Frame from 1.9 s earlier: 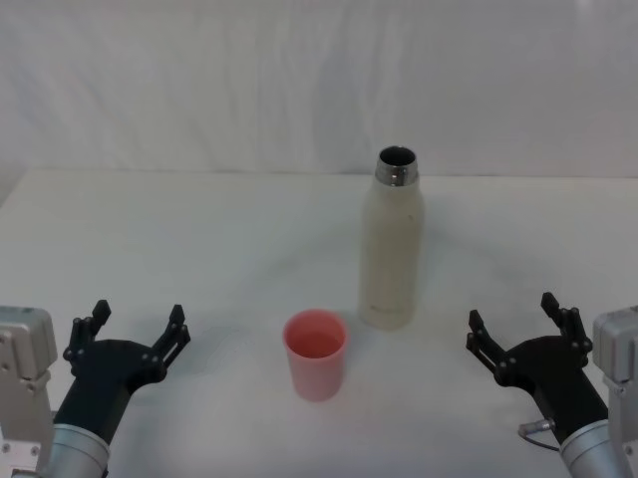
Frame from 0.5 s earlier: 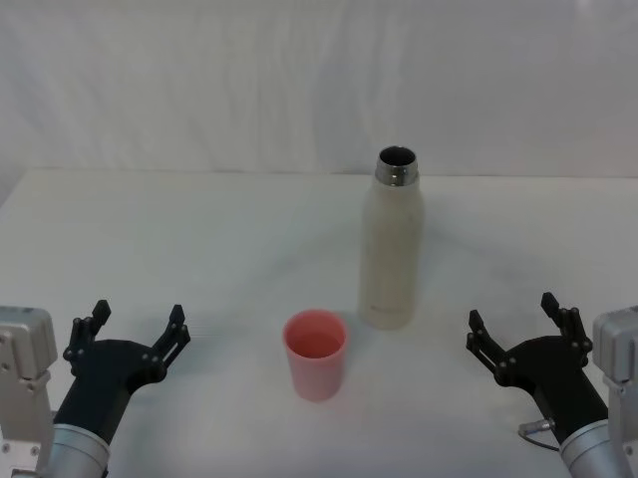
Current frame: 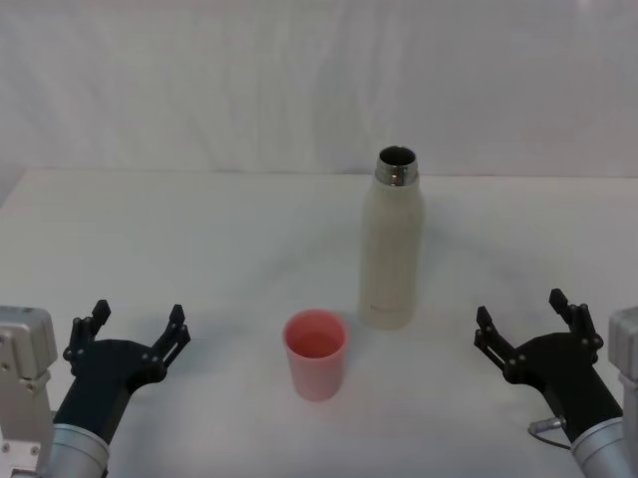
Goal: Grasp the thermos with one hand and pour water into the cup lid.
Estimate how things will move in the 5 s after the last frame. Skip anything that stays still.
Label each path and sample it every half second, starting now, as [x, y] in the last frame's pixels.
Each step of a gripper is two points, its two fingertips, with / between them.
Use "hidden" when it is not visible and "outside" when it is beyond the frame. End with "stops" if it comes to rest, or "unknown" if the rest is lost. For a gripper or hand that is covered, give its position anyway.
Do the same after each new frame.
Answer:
robot's right gripper: [485, 311]/[556, 298] [467, 308]/[532, 289] [444, 302]/[503, 278] [423, 287]/[478, 262] [408, 278]/[461, 253] [399, 268]/[450, 245] [387, 258]/[438, 235] [378, 252]/[428, 228] [369, 250]/[418, 226] [363, 246]/[412, 222] [361, 243]/[410, 220]

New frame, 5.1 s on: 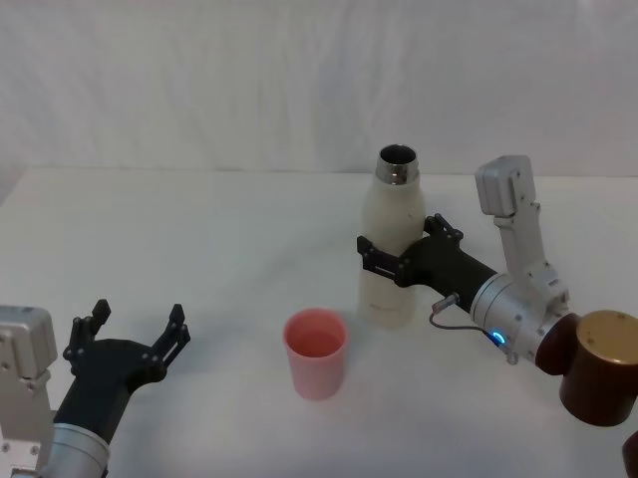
cream thermos bottle: [392, 242] [392, 242] [392, 242] [409, 234] [433, 241] [439, 257] [434, 273] [429, 276] stops
robot's right gripper: [361, 243]/[410, 220] [362, 243]/[409, 221] [362, 243]/[409, 221] [378, 238]/[427, 216] [399, 246]/[450, 214] [407, 271]/[454, 225] [398, 294]/[433, 239] [398, 311]/[421, 251] [403, 305]/[424, 245] [404, 291]/[420, 232] [404, 302]/[416, 242]

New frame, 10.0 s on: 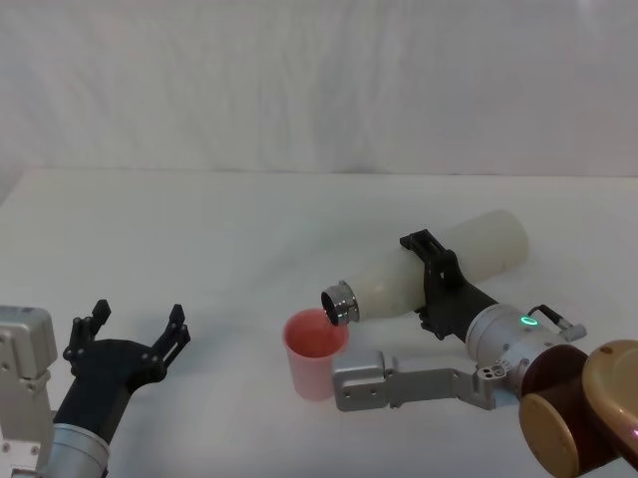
cream thermos bottle: [429, 268] [429, 267] [428, 267] [428, 266] [431, 261] [435, 254] [440, 247] [454, 241] [472, 235] [463, 222] [441, 215]
robot's right gripper: [411, 304]/[406, 245] [411, 304]/[406, 245] [410, 304]/[405, 246] [411, 303]/[405, 245] [411, 303]/[405, 245] [411, 299]/[407, 241] [414, 283]/[421, 223] [428, 258]/[463, 199] [432, 238]/[481, 188] [430, 224]/[486, 191] [412, 214]/[465, 192]

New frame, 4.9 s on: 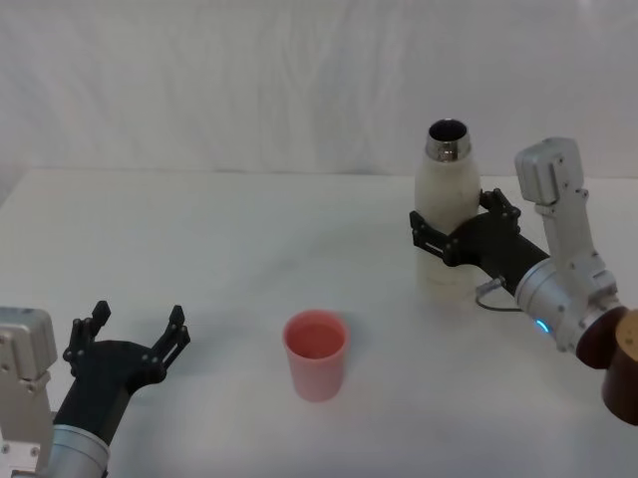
cream thermos bottle: [447, 216] [419, 208] [405, 210] [395, 212] [392, 213] [392, 216] [393, 220] stops
robot's right gripper: [416, 217]/[470, 193] [390, 207]/[441, 191] [372, 208]/[421, 194] [367, 212]/[416, 198] [364, 217]/[413, 201] [362, 219]/[411, 203] [362, 222]/[412, 204] [362, 221]/[412, 204] [362, 220]/[413, 203] [370, 224]/[421, 206] [377, 231]/[428, 213]

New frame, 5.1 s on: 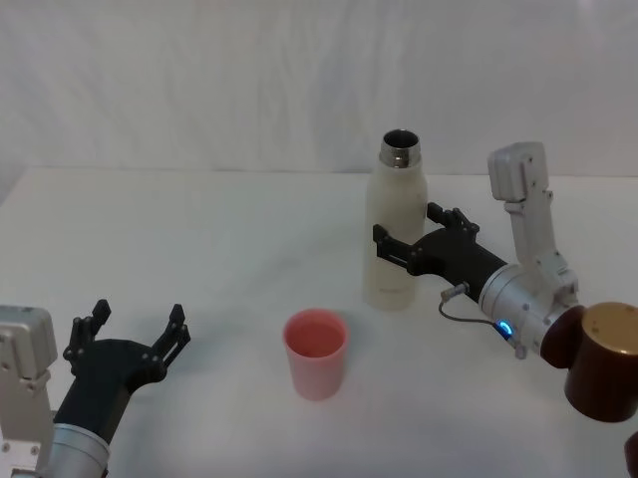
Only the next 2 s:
robot's right gripper: [377, 232]/[429, 214] [375, 248]/[428, 227] [377, 278]/[431, 253] [367, 299]/[419, 272] [364, 301]/[417, 275]

